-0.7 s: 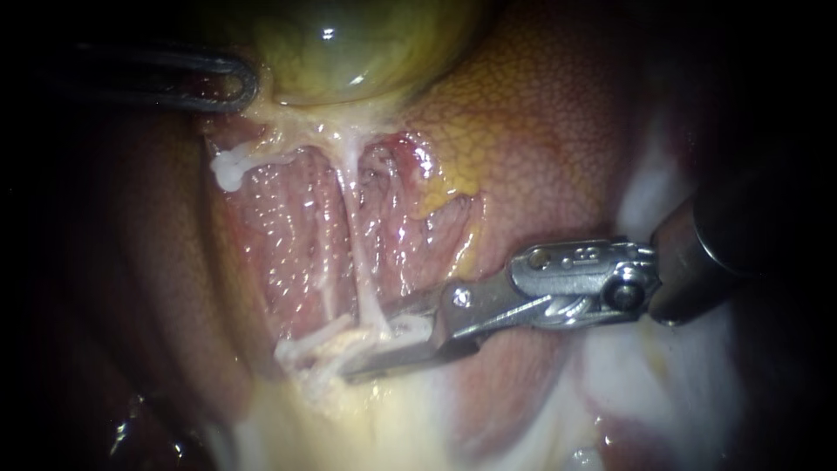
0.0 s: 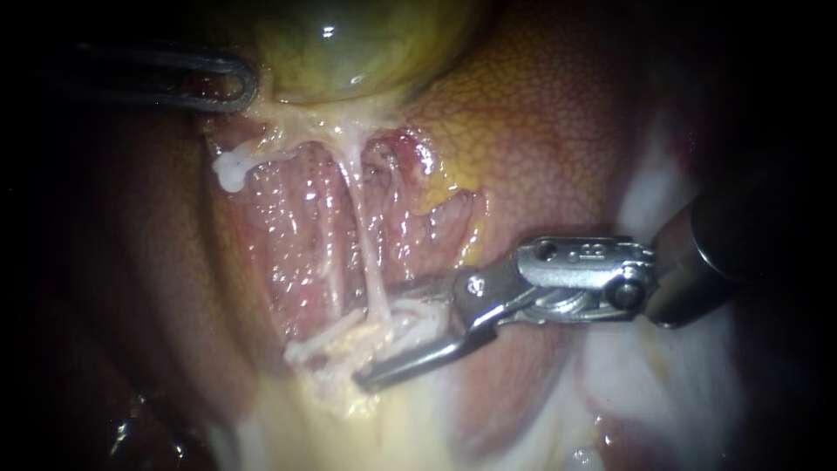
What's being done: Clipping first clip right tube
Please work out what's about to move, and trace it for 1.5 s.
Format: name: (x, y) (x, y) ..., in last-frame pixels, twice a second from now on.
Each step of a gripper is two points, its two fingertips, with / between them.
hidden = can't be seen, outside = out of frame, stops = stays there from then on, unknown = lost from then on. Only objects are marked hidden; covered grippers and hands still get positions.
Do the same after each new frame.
white surgical clip: (395, 328) (386, 306) (387, 335) (383, 336)
right gripper: (358, 385)/(339, 319) (353, 358)/(336, 287) (361, 392)/(326, 317) (340, 379)/(320, 335)

